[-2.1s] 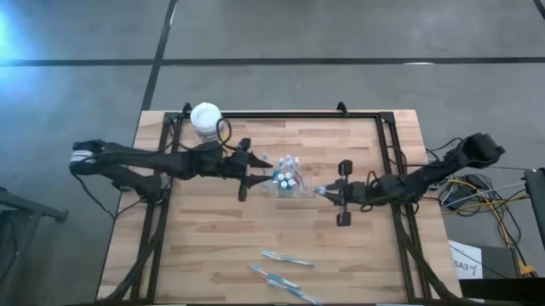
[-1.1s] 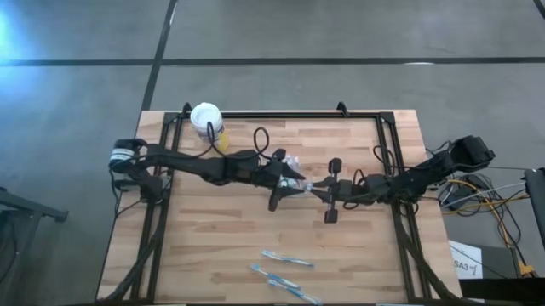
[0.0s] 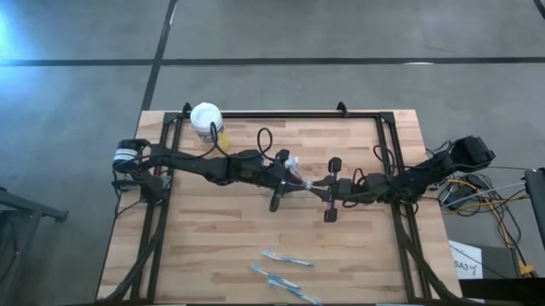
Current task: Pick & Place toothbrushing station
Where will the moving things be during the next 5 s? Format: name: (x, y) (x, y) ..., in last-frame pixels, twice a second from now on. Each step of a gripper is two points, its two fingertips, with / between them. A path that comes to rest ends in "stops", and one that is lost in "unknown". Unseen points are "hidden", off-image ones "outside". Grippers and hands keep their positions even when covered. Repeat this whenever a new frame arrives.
blue and white toothbrush: (303, 186) (303, 186) (295, 182) (261, 178) (266, 174) (270, 175) stops
robot's left gripper: (307, 184)/(307, 187) (306, 187)/(306, 188) (296, 180)/(296, 181) (266, 178)/(266, 178) (267, 173)/(267, 174) (274, 178)/(274, 179) (274, 180)/(274, 180) (274, 179)/(274, 181) (274, 174)/(276, 183) (260, 174)/(259, 183) (217, 166)/(217, 166)
robot's right gripper: (304, 184)/(304, 184) (303, 187)/(304, 180) (311, 189)/(312, 177) (331, 183)/(331, 179) (338, 182)/(338, 182) stops

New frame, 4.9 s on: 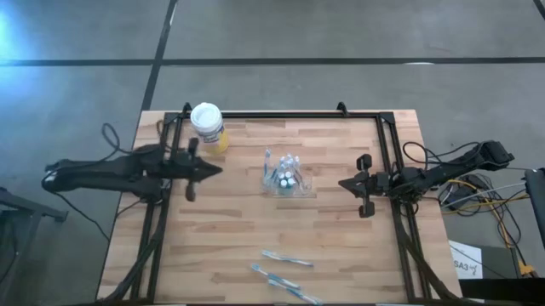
blue and white toothbrush: (288, 259) (288, 259) (288, 259) (288, 259) (288, 259) (288, 259) (288, 259) (288, 259) (288, 259) (284, 254) (295, 243)
robot's left gripper: (222, 168)/(222, 169) (212, 166)/(212, 166) (214, 172)/(214, 172) (215, 174)/(215, 175) (215, 175)/(215, 176) stops
robot's right gripper: (338, 182)/(338, 182) (338, 182)/(338, 182) (338, 183)/(338, 183) (325, 189)/(325, 189) (299, 217)/(299, 217) (289, 254)/(290, 248) (284, 264)/(286, 252) (291, 264)/(292, 253) (293, 258)/(293, 255) (287, 248)/(287, 248) (297, 243)/(297, 243)

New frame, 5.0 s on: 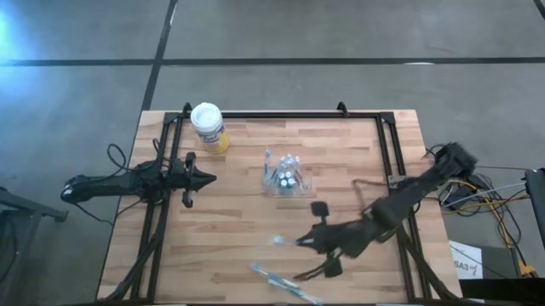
blue and white toothbrush: (295, 243) (324, 211) (344, 193) (347, 190) (348, 190) (343, 189) (335, 188) (320, 186) (311, 186) stops
robot's left gripper: (216, 179)/(216, 179) (216, 179)/(216, 179) (215, 176)/(215, 177) (215, 174)/(215, 175) (223, 160)/(223, 162) (267, 154)/(268, 166) (303, 167)/(302, 178) (315, 174)/(313, 185) (315, 180)/(313, 191) (314, 183)/(312, 193) (312, 189)/(312, 191)
robot's right gripper: (297, 243)/(297, 243) (327, 212)/(327, 211) (342, 195)/(342, 194) (342, 197)/(342, 196) (342, 196)/(341, 195) (339, 195)/(339, 195) (330, 192)/(330, 192) (315, 190)/(316, 189) (305, 189)/(305, 189) stops

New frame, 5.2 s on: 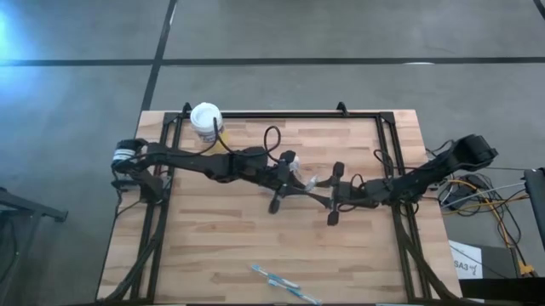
blue and white toothbrush: (309, 185) (282, 175) (263, 163) (269, 168) (270, 169) (271, 170) stops
robot's left gripper: (309, 190)/(309, 191) (280, 172)/(280, 174) (266, 164)/(267, 166) (272, 169)/(272, 170) (272, 172)/(272, 173) (272, 173)/(272, 175) (271, 174)/(272, 176) (269, 172)/(274, 180) (266, 166)/(272, 177) (242, 181)/(241, 192) (217, 181)/(217, 181)
robot's right gripper: (306, 193)/(307, 185) (321, 191)/(322, 180) (329, 187)/(329, 178) (328, 187)/(328, 183) stops

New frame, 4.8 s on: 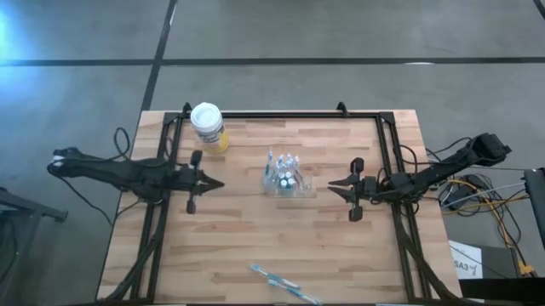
blue and white toothbrush: (295, 292) (295, 292) (295, 292) (295, 292) (295, 292) (295, 292) (295, 292) (295, 292) (297, 288) (298, 275) (305, 257)
blue and white toothbrush: (275, 277) (275, 277) (275, 277) (275, 277) (275, 277) (275, 277) (275, 277) (275, 277) (275, 276) (278, 262) (278, 261)
robot's left gripper: (223, 183)/(222, 183) (214, 182)/(214, 182) (213, 183)/(213, 184) (214, 184)/(214, 184) (213, 187)/(213, 188) stops
robot's right gripper: (328, 187)/(328, 184) (328, 187)/(328, 184) (327, 191)/(327, 188) (321, 217)/(321, 216) (318, 247)/(318, 246) (311, 282)/(312, 281) outside/(309, 296) outside/(309, 294) (310, 294)/(311, 290) (314, 283)/(314, 282) (306, 259)/(306, 257)

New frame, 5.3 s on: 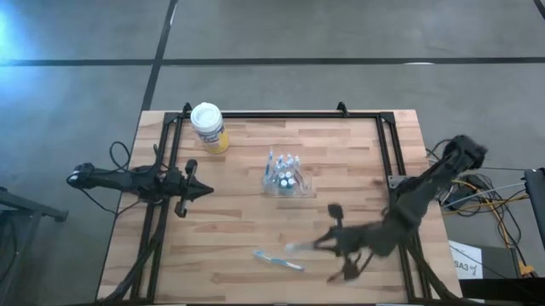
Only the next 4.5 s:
blue and white toothbrush: (309, 247) (338, 199) (352, 192) (357, 190) (357, 190) (338, 197) (298, 202) (278, 197) stops
robot's left gripper: (213, 191)/(213, 191) (211, 186)/(211, 187) (212, 187)/(212, 187) (213, 187)/(213, 187) (211, 174)/(211, 174) (220, 168)/(221, 173) (244, 171)/(245, 182) (269, 173)/(270, 187) (277, 182)/(276, 196) (285, 187)/(284, 201)
robot's right gripper: (310, 248)/(310, 247) (334, 205)/(334, 203) (344, 198)/(344, 196) (350, 194)/(350, 192) (348, 194)/(348, 192) (328, 200)/(328, 198) (296, 208)/(295, 206) (279, 200)/(279, 199) stops

